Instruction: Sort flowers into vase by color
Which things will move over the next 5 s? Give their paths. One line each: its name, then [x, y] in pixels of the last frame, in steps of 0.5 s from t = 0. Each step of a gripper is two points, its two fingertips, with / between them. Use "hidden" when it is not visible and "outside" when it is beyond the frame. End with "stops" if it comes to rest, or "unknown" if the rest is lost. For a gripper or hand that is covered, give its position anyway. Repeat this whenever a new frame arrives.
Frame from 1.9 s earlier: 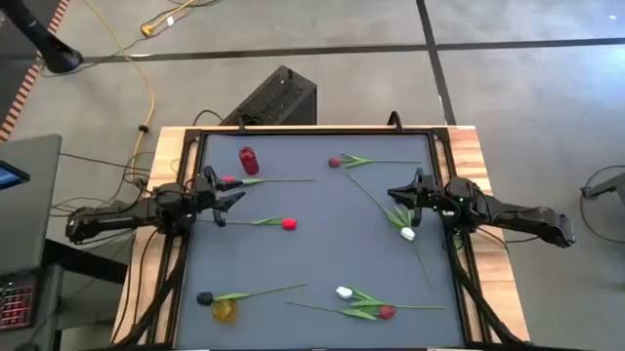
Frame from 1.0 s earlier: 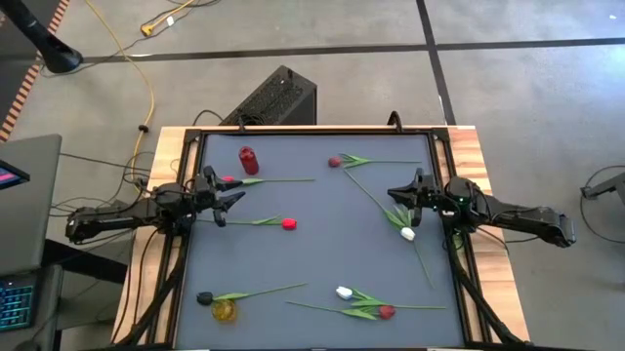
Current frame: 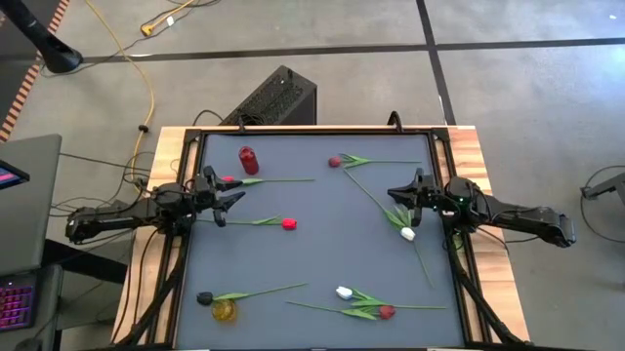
robot's left gripper: [243, 184]/[245, 193] [243, 184]/[245, 193] [244, 186]/[245, 193] [242, 182]/[243, 186] [244, 183]/[245, 188] [256, 182]/[258, 190] [270, 193]/[271, 203] [275, 193]/[275, 204] [277, 193]/[278, 204] [277, 191]/[278, 203] [279, 196]/[279, 207]
robot's right gripper: [387, 194]/[387, 192] [387, 194]/[387, 192] [387, 193]/[387, 191] [387, 192]/[388, 190] [389, 188]/[389, 186] [383, 184]/[383, 182] [360, 203]/[360, 201] [372, 224]/[373, 222] [369, 210]/[374, 201] [368, 204]/[374, 196] [372, 199]/[374, 189]

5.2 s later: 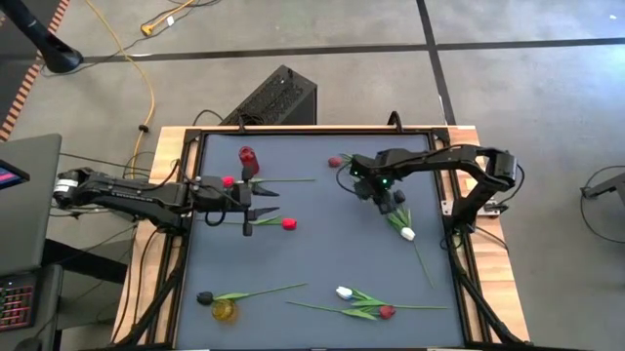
white tulip: [386, 211] [386, 211] [386, 211] [386, 211] [386, 211] [384, 212] [377, 216] [360, 225] [338, 223] [314, 205] [296, 193]
robot's left gripper: [279, 196]/[279, 207] [279, 196]/[279, 207] [279, 195]/[280, 206] [279, 195]/[280, 206] [279, 195]/[280, 206] [279, 196]/[280, 206] [279, 193]/[280, 204] [279, 190]/[280, 200] [279, 192]/[280, 203] [273, 201]/[274, 211] [257, 195]/[259, 205]
robot's right gripper: [375, 200]/[372, 190] [378, 197]/[367, 196] [377, 195]/[367, 199] [386, 198]/[377, 203] [384, 206]/[375, 211] [384, 207]/[376, 212] [376, 214]/[375, 214] [358, 220]/[358, 220] [334, 217]/[333, 217] [300, 202]/[300, 202] [284, 194]/[284, 194]

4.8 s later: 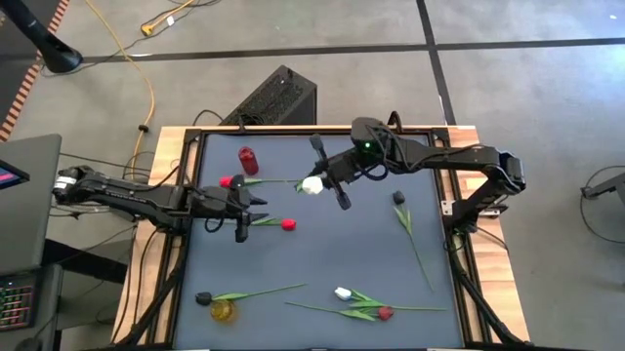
white tulip: [307, 187] [279, 203] [254, 244] [232, 276] [231, 284] [230, 283] [229, 280] stops
robot's left gripper: [266, 203]/[268, 213] [243, 187]/[247, 197] [241, 186]/[245, 195] stops
robot's right gripper: [295, 191]/[295, 190] [268, 214]/[268, 213] [246, 258]/[246, 258] [227, 289]/[226, 289] [228, 297]/[228, 297] [226, 295]/[226, 295] [225, 294]/[225, 293] [225, 289]/[223, 284] [230, 294]/[223, 277] [242, 291]/[236, 275] [270, 280]/[265, 264]

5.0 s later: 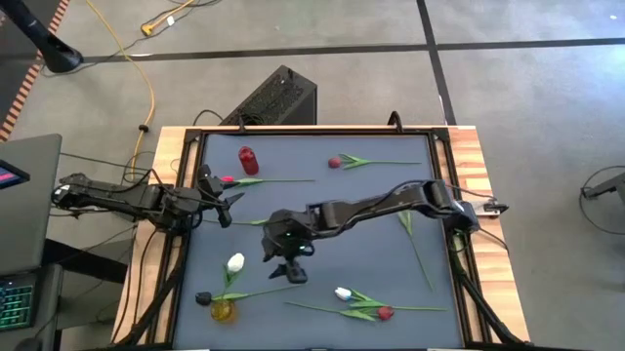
white tulip: [381, 303] [381, 303] [381, 303] [381, 303] [381, 303] [381, 303] [381, 303] [381, 303] [382, 300] [372, 292] [364, 280]
dark red tulip: [351, 312] [351, 312] [351, 312] [351, 312] [351, 312] [351, 312] [351, 312] [351, 312] [351, 311] [344, 307] [339, 285]
robot's right gripper: [270, 280]/[265, 264] [344, 269]/[340, 252] [382, 284]/[382, 267] [376, 290]/[377, 274] [361, 297]/[363, 282] [358, 302]/[360, 286] [373, 305]/[374, 289] [375, 307]/[377, 292] [375, 308]/[377, 294] [367, 293]/[367, 292] [351, 285]/[352, 283]

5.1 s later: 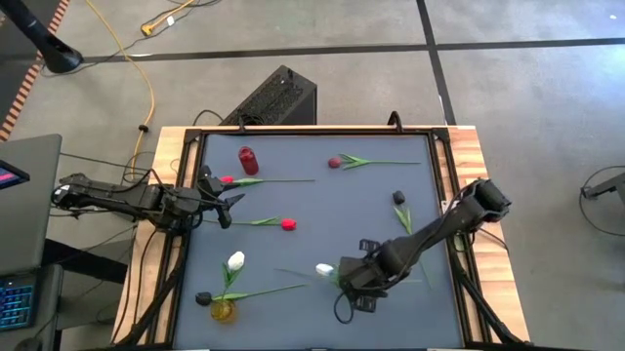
white tulip: [362, 278] [376, 288] [386, 289] [385, 277] [386, 278] [386, 278] [383, 269] [375, 248] [358, 252] [339, 263] [284, 307]
dark red tulip: [339, 280] [349, 288] [355, 292] [356, 292] [356, 292] [356, 292] [356, 292] [354, 291] [350, 289] stops
robot's left gripper: [240, 185]/[244, 194] [240, 185]/[244, 194] [240, 185]/[244, 194] [240, 185]/[244, 194] [240, 185]/[244, 194] [240, 185]/[244, 194] [241, 188]/[245, 197] [246, 179]/[249, 188] [251, 189]/[255, 197] [254, 193]/[258, 201] [256, 198]/[259, 207]
robot's right gripper: [357, 281]/[358, 278] [373, 295]/[373, 293] [380, 294]/[381, 288] [372, 282]/[375, 270] [397, 281]/[400, 269] [391, 280]/[394, 270] [392, 270]/[392, 270] [367, 250]/[368, 250] [350, 231]/[350, 230] [323, 258]/[323, 257] [275, 303]/[275, 302]

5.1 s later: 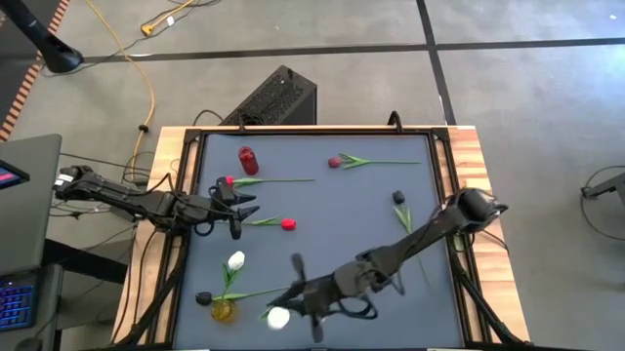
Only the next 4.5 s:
white tulip: [230, 276] [230, 276] [227, 274] [226, 273] [224, 272] [214, 276] [203, 281] [192, 285] stops
white tulip: [276, 313] [241, 337] [223, 323] [219, 318] [215, 303] [218, 302] [222, 302] [225, 301] [229, 300] [232, 298]
robot's right gripper: [269, 310]/[268, 309] [230, 333]/[230, 332] [214, 313]/[214, 312] [215, 313]/[215, 311] [214, 302]/[214, 301] [218, 302]/[218, 300] [219, 303]/[217, 299] [222, 306]/[220, 302] [224, 312]/[222, 306] [234, 312]/[228, 295]

